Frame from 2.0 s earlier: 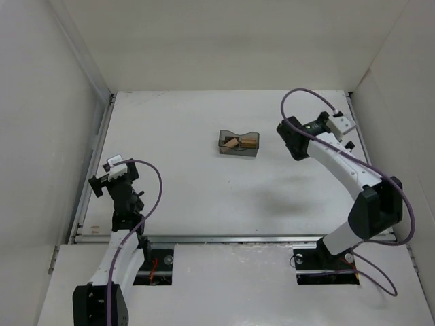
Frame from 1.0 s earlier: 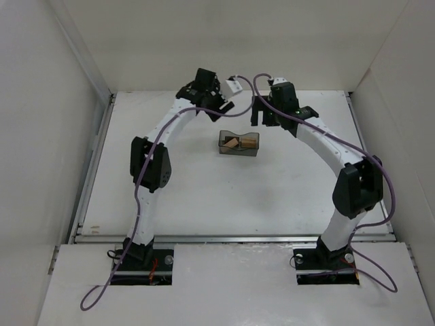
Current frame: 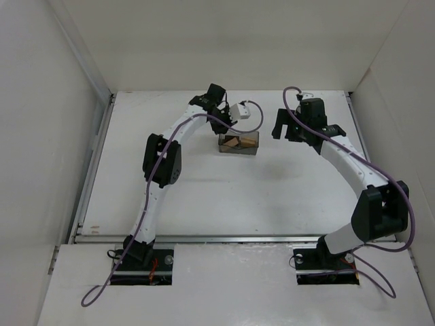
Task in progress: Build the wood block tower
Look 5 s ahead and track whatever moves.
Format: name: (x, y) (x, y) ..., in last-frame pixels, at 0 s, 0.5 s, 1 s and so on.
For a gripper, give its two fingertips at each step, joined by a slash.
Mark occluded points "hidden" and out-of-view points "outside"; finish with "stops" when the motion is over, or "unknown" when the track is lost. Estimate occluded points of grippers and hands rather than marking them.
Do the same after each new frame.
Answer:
smoky transparent plastic bin: (239, 143) (231, 118) (220, 120) (220, 122) (220, 123) (222, 126) (232, 132) (226, 132) (208, 127) (208, 130) (209, 133)
dark wooden arch block: (232, 140) hidden hidden (228, 135) (228, 135) (245, 154) (253, 163) stops
light wooden rectangular block: (230, 143) (225, 125) hidden (217, 124) hidden (223, 127) (229, 138) (223, 139) (206, 129) stops
striped brown wooden block: (248, 142) (239, 118) (225, 117) (227, 118) hidden (230, 120) (240, 129) hidden (215, 124) stops
robot's left gripper: (225, 131)/(226, 133) (215, 114)/(216, 116) (212, 123)/(216, 137) (212, 96)/(227, 114) (211, 109)/(224, 123) (217, 120)/(217, 121) (224, 123)/(225, 124) (217, 123)/(218, 124) (208, 122)/(208, 124) (214, 107)/(222, 127) (203, 101)/(219, 117)
robot's right gripper: (273, 133)/(294, 135) (272, 132)/(294, 135) (282, 137)/(304, 143) (278, 141)/(301, 146) (274, 144)/(296, 147) (272, 145)/(294, 148) (271, 145)/(293, 148) (275, 145)/(298, 149) (278, 146)/(300, 151) (279, 148)/(302, 153) (272, 152)/(294, 156)

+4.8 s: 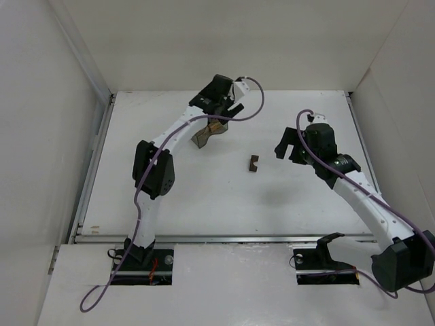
smoky transparent plastic bin: (209, 133) (209, 133) (209, 132) (208, 131) (213, 133) (225, 132) (206, 132) (193, 138) (191, 140) stops
light wooden rectangular block: (207, 131) (207, 131) (207, 131) (206, 131) hidden (234, 164) stops
striped brown wooden block: (215, 126) hidden (215, 126) (216, 126) hidden (247, 151) (247, 151) (247, 151) (247, 151) (245, 150) (240, 141)
robot's left gripper: (209, 96)/(224, 115) (207, 116)/(222, 131) (201, 118)/(215, 130) (203, 122)/(209, 128) (204, 122)/(210, 130) (214, 126)/(219, 135) (197, 125)/(204, 128) (191, 141)/(196, 139) (179, 132)/(190, 131) (175, 122)/(187, 124) (185, 114)/(194, 122)
robot's right gripper: (276, 149)/(298, 153) (271, 152)/(293, 155) (266, 155)/(287, 156) (263, 155)/(285, 156) (267, 151)/(289, 153) (279, 153)/(301, 159) (270, 155)/(292, 160) (246, 139)/(267, 145) (240, 148)/(257, 150) (243, 150)/(250, 151) (241, 141)/(248, 139)

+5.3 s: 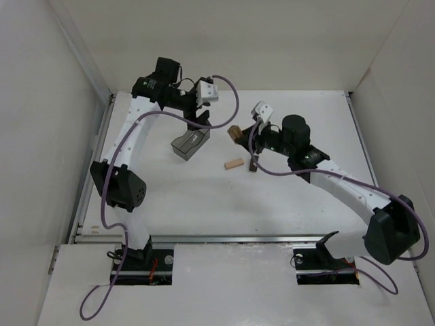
striped brown wooden block: (236, 134) (235, 145) (235, 144) (232, 149) (223, 159) (218, 167) (218, 170) stops
robot's left gripper: (211, 106)/(212, 126) (233, 128)/(227, 149) (233, 135)/(230, 148) (232, 143)/(230, 151) (216, 155)/(216, 162) (214, 164)/(215, 171) (217, 167)/(218, 174) (215, 167)/(217, 179) (224, 149)/(227, 164) (179, 134)/(192, 143) (179, 140)/(192, 148)
robot's right gripper: (235, 139)/(240, 133) (231, 151)/(235, 143) (232, 150)/(236, 143) (232, 152)/(237, 145) (242, 155)/(260, 142) (253, 153)/(274, 147) (264, 158)/(287, 153) (266, 160)/(288, 155) (272, 153)/(296, 151) (254, 138)/(269, 147) (233, 158)/(243, 167)

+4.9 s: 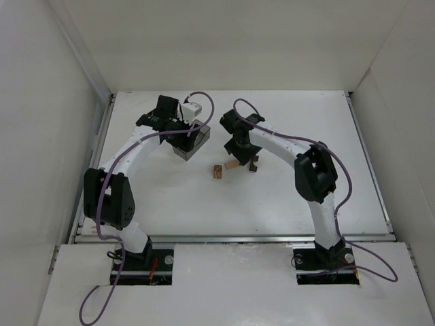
light wooden rectangular block: (234, 164) (234, 164) (232, 163) (232, 163) (232, 162) (236, 158) (243, 145) (220, 150) (218, 162) (219, 165) (219, 166)
robot's left gripper: (179, 140)/(192, 148) (179, 139)/(193, 147) (179, 139)/(193, 147) (180, 139)/(193, 147) (180, 139)/(194, 147) (180, 139)/(194, 147) (176, 138)/(189, 146) (157, 144)/(171, 150) stops
robot's right gripper: (232, 154)/(242, 163) (232, 162)/(240, 172) (230, 159)/(238, 171) (231, 157)/(239, 169) (233, 159)/(237, 165) (237, 153)/(242, 157) (236, 142)/(240, 138) (217, 163)/(218, 157) (216, 165)/(217, 159) (217, 168)/(217, 163) (217, 171)/(217, 162)

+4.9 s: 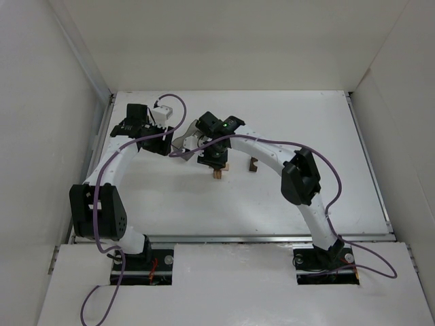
dark wooden arch block: (254, 163) (254, 163) (254, 163) (254, 163) (254, 163) (254, 163) (257, 153) (255, 148) (246, 156) stops
robot's left gripper: (156, 145)/(170, 150) (156, 145)/(170, 151) (156, 144)/(170, 149) (159, 133)/(173, 139) (160, 134)/(174, 140) (160, 134)/(174, 140) (164, 133)/(177, 139) (226, 110)/(235, 127) (242, 141)/(250, 154) (243, 146)/(248, 153) (243, 146)/(248, 155)
robot's right gripper: (217, 169)/(217, 164) (213, 176)/(215, 156) (257, 122)/(284, 120) (263, 158)/(275, 160) (255, 160)/(266, 161) (247, 161)/(256, 161) (255, 158)/(257, 157) (249, 153)/(251, 152) (243, 157)/(245, 155) stops

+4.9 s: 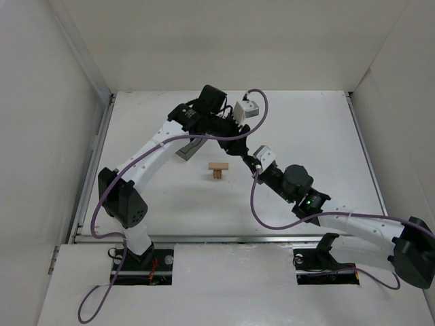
dark wooden arch block: (245, 156) (245, 156) (235, 153) (221, 155) (217, 159) stops
robot's left gripper: (243, 147)/(248, 154) (242, 148)/(246, 154) (237, 147)/(240, 153) (220, 142)/(221, 150) (220, 153)/(219, 160) (220, 159)/(219, 165) (221, 156)/(220, 162) (221, 155)/(221, 162) (220, 157)/(220, 164) (220, 153)/(219, 166) (218, 150)/(218, 164)
robot's right gripper: (243, 158)/(245, 156) (242, 157)/(244, 155) (233, 162)/(252, 143) (256, 173)/(277, 153) (255, 179)/(275, 159) stops

